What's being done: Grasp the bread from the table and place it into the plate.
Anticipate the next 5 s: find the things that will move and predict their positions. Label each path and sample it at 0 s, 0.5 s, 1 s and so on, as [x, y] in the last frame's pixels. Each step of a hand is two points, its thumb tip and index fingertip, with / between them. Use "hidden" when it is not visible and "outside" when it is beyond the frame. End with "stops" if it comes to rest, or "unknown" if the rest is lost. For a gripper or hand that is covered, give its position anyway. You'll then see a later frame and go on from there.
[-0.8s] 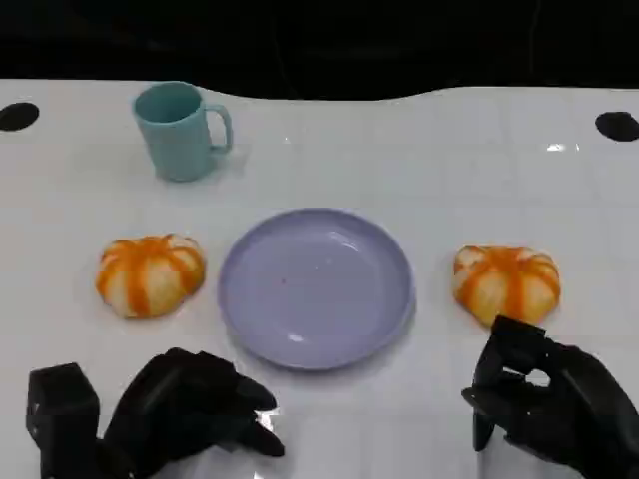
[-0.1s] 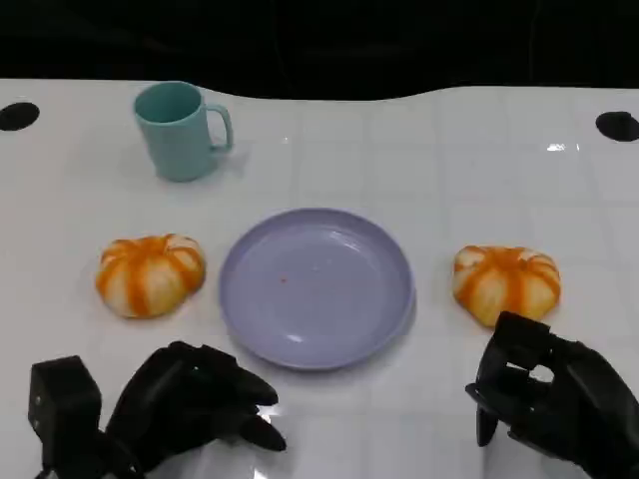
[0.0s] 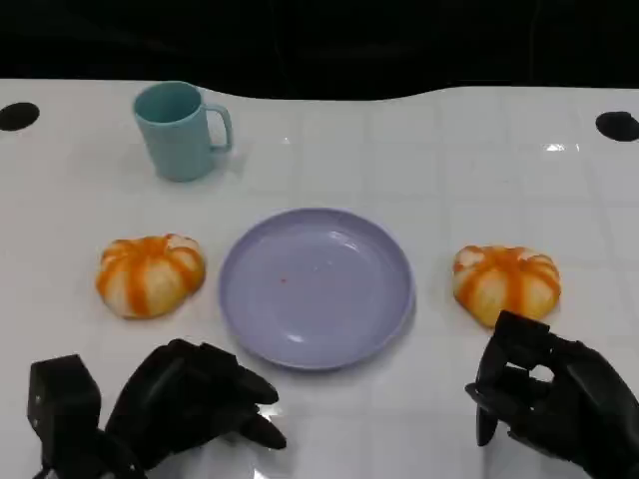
orange-striped bread roll: [506, 287] [506, 287] [506, 287] [506, 287] [506, 287] [506, 287] [506, 286] [506, 284] [501, 262] [486, 243] [414, 232]
right robot hand: [466, 387]/[481, 444] [473, 384]/[451, 354] [491, 383]/[470, 273] [518, 373]/[495, 249] [510, 360]/[476, 246] [504, 347]/[472, 245] [504, 335]/[473, 253] [502, 329]/[474, 271] [495, 313]/[477, 266] [483, 296]/[467, 249] [416, 285]/[394, 239]

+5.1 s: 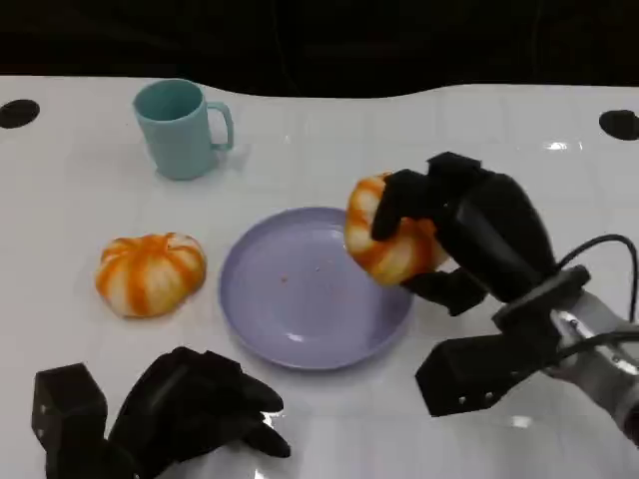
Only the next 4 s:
orange-striped bread roll: [396, 230] [346, 264] [332, 288] [322, 308] [319, 313] stops
right robot hand: [400, 282]/[376, 237] [354, 313]/[323, 267] [341, 326]/[304, 270] [337, 313]/[295, 233] [355, 329]/[314, 239] [384, 349]/[359, 287] [427, 392]/[439, 382] [453, 436]/[471, 433] [455, 430]/[473, 431]

